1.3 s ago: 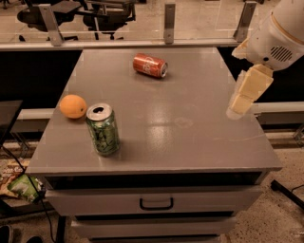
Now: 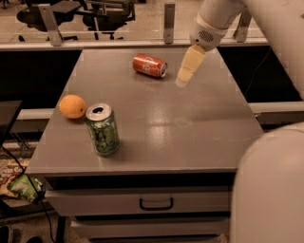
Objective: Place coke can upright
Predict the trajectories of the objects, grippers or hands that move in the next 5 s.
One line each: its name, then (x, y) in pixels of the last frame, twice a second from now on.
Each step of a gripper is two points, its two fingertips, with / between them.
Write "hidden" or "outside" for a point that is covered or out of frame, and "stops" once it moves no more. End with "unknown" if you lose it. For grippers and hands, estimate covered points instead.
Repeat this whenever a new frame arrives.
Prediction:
red coke can: (150, 66) (150, 66) (150, 66) (150, 66) (150, 66) (150, 66) (148, 66) (147, 61) (146, 47) (142, 31) (139, 19)
robot gripper: (180, 84)/(194, 42) (167, 80)/(182, 42) (157, 79)/(172, 44) (147, 79)/(163, 47) (142, 81)/(158, 50) (139, 83)/(155, 54) (143, 81)/(155, 59) (148, 75)/(155, 57) (152, 61)/(158, 45) (152, 45)/(157, 28) (152, 31)/(155, 15)

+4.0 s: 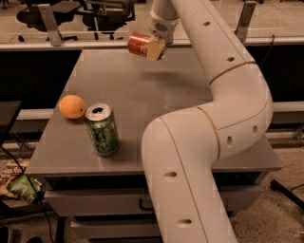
red coke can: (146, 47) (142, 31) (139, 19) (139, 6) hidden hidden hidden hidden hidden hidden hidden
robot gripper: (152, 61)/(158, 45) (152, 45)/(157, 28) (152, 31)/(155, 15) (154, 14)/(154, 4) outside outside outside outside outside outside outside

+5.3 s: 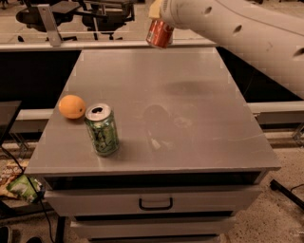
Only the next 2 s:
red coke can: (162, 26) (161, 38) (161, 45) (159, 55) (156, 64)
robot gripper: (150, 14)/(172, 15) (148, 29)/(172, 28) (148, 38)/(171, 37) (145, 49)/(168, 47) (142, 60)/(165, 56)

